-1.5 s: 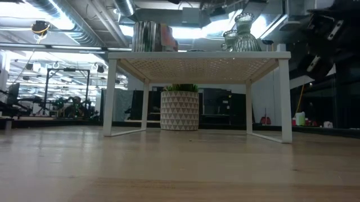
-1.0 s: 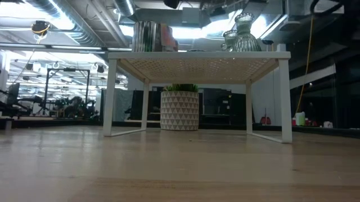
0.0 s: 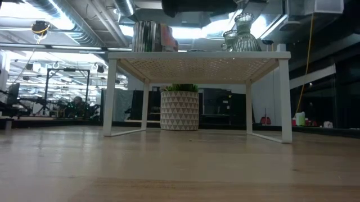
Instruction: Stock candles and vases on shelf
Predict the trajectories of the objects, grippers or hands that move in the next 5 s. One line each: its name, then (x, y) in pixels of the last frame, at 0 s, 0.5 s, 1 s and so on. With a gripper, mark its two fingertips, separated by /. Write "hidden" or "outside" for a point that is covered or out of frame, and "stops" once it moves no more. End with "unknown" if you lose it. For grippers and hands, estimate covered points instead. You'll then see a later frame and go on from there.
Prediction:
robot's right gripper: outside outside outside outside/(336, 39) outside outside outside outside outside outside/(345, 141) outside

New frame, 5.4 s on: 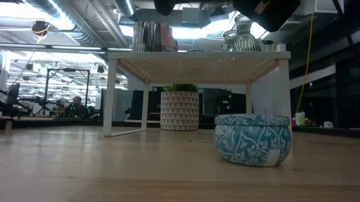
robot's left gripper: outside outside outside outside outside (229, 22)/(245, 16) (231, 28)/(243, 19) (233, 23)/(246, 7) (233, 20)/(246, 2) (236, 20)/outside (242, 78)/(271, 58)
robot's right gripper: outside outside outside outside (325, 4)/(312, 7) outside outside/(348, 10) (349, 37)/(334, 42) (336, 58)/(323, 60) stops

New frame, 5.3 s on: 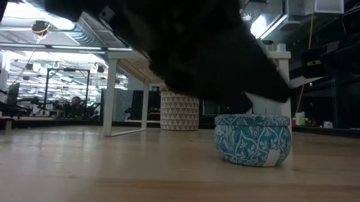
blue floral candle tin: (253, 140) (253, 140) (253, 140) (249, 108) (244, 76) (228, 30) (217, 19) (212, 35) (204, 40) (201, 41) (201, 42)
ribbed silver candle jar: (151, 39) (151, 39) (151, 39) (151, 39) (151, 39) (151, 39) (151, 39) (150, 39) (146, 41) (144, 41) (143, 42)
robot's left gripper: (251, 108)/(286, 101) (245, 123)/(281, 123) (240, 134)/(270, 153) (244, 130)/(274, 133) (242, 92)/(273, 81) (225, 28)/outside (213, 24)/(233, 3) (209, 39)/(227, 26) (201, 45)/(217, 37) (198, 42)/(214, 34) (198, 43)/(213, 36)

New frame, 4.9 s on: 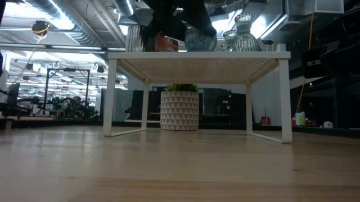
ribbed silver candle jar: (143, 42) (143, 42) (143, 42) (143, 42) (143, 42) (143, 42) (143, 42) (143, 42) (149, 41) (156, 39) (159, 39)
robot's left gripper: (198, 43)/(214, 35) (196, 43)/(214, 37) (204, 27)/(222, 21) outside outside outside (113, 39)/(113, 39) (120, 49)/(120, 49) (130, 48)/(130, 48) (138, 46)/(138, 46) outside

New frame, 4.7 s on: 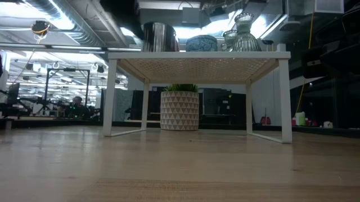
robot's left gripper: (143, 40)/(143, 40) outside outside outside outside (76, 1)/(76, 1) (71, 16)/(71, 15) (75, 35)/(74, 35) (88, 46)/(88, 46) (93, 49)/(93, 48) (93, 49)/(93, 48)

